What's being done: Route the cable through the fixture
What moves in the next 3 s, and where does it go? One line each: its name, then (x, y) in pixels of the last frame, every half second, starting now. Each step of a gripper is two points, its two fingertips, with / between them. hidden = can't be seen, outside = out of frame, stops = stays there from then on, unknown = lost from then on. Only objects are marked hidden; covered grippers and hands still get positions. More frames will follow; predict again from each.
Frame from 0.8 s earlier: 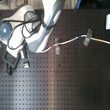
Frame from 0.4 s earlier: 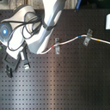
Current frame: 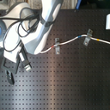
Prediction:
robot's right gripper: (26, 43)/(26, 42) (28, 44)/(28, 43) (27, 39)/(27, 38) (25, 39)/(25, 38) (26, 39)/(26, 38) (27, 39)/(27, 38) (28, 40)/(28, 39)

